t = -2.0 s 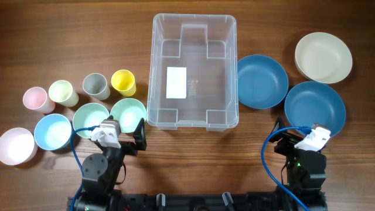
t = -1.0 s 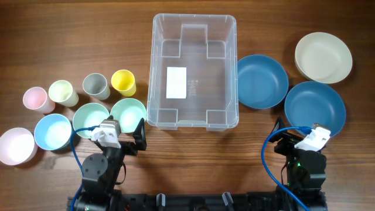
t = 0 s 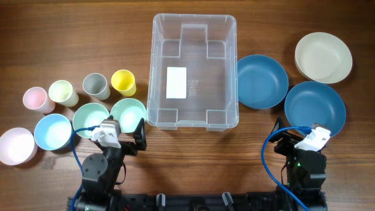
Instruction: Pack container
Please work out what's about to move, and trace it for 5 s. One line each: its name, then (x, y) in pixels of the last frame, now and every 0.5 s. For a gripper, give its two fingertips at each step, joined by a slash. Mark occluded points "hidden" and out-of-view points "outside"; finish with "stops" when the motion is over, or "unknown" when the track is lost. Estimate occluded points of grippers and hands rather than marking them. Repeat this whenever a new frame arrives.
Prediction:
left gripper: (111, 116)/(142, 119) (111, 116)/(142, 119) (111, 116)/(142, 119) (111, 116)/(142, 119) (111, 116)/(142, 119) (111, 116)/(142, 119) (111, 114)/(142, 117) (98, 110)/(131, 107) (90, 97)/(122, 91) (91, 100)/(123, 95) (91, 100)/(123, 96)
right gripper: (279, 118)/(308, 126) (279, 118)/(308, 126) (279, 118)/(308, 126) (279, 118)/(308, 126) (279, 118)/(308, 126) (279, 118)/(308, 126) (278, 119)/(308, 125) (268, 111)/(295, 116) (285, 75)/(305, 88) (328, 94)/(343, 120) (326, 107)/(340, 131)

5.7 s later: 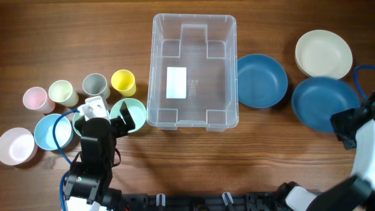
large dark blue bowl: (326, 104) (267, 44) (222, 43) (187, 46) (191, 64) stops
large cream bowl: (323, 56) (323, 56) (323, 56) (323, 56) (323, 56) (322, 56) (316, 59) (296, 39) (239, 28) (190, 59) (191, 60)
right gripper: (332, 119)/(336, 125) (294, 66)/(296, 73) (248, 51)/(251, 55) (213, 35)/(216, 39) (247, 25)/(251, 38) (335, 52)/(347, 71) (332, 65)/(337, 78) (320, 54)/(320, 62) (268, 33)/(269, 40) (238, 50)/(243, 57) (295, 63)/(307, 73)

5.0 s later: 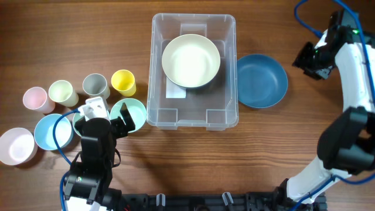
large dark blue bowl: (260, 81) (262, 77) (306, 34) (190, 43) (191, 52) (192, 60) stops
small pink bowl: (17, 146) (17, 146) (17, 146) (17, 146) (17, 146) (17, 146) (17, 146) (17, 146) (17, 146) (13, 148) (2, 157)
left gripper: (93, 106)/(124, 103) (93, 106)/(124, 103) (93, 106)/(124, 103) (93, 106)/(124, 103) (92, 105)/(123, 101) (91, 103)/(123, 98) (84, 108)/(114, 102) (68, 118)/(93, 111) (37, 136)/(54, 130) (10, 152)/(18, 147) (0, 160)/(6, 154)
right gripper: (295, 63)/(307, 73) (282, 83)/(283, 89) (323, 57)/(328, 62) (218, 49)/(220, 55) (271, 52)/(280, 66) (323, 54)/(341, 76) stops

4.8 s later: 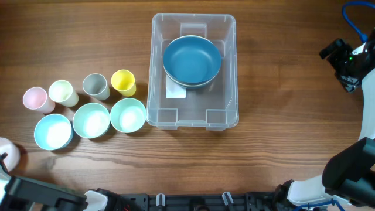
small pink bowl: (2, 155) (1, 160) (1, 160) (86, 119) (171, 77) (194, 80) (200, 93) (206, 105) stops
left gripper: (0, 160)/(5, 154) (0, 161)/(6, 155) (0, 162)/(2, 156) (77, 118)/(81, 116) (153, 74)/(159, 76) (174, 71)/(181, 75) (180, 78)/(187, 83) (185, 83)/(193, 90) (185, 78)/(192, 88) (177, 80)/(183, 91) (112, 91)/(114, 103)

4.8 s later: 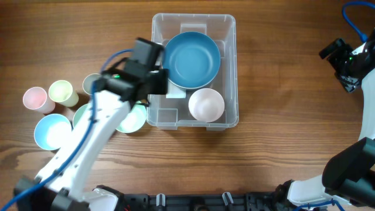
small light blue bowl: (53, 132) (53, 132) (53, 132) (52, 132) (50, 132) (125, 109) (199, 86) (202, 96) (204, 101) (206, 104) (206, 104)
left gripper: (159, 80)/(164, 91) (41, 108)/(38, 121) (32, 132)/(37, 141) (37, 137)/(42, 140) (42, 141)/(47, 139) (112, 115)/(118, 114) (183, 89)/(189, 88) (140, 100)/(142, 103) (91, 105)/(89, 115) (67, 115)/(67, 125) (76, 125)/(83, 129)

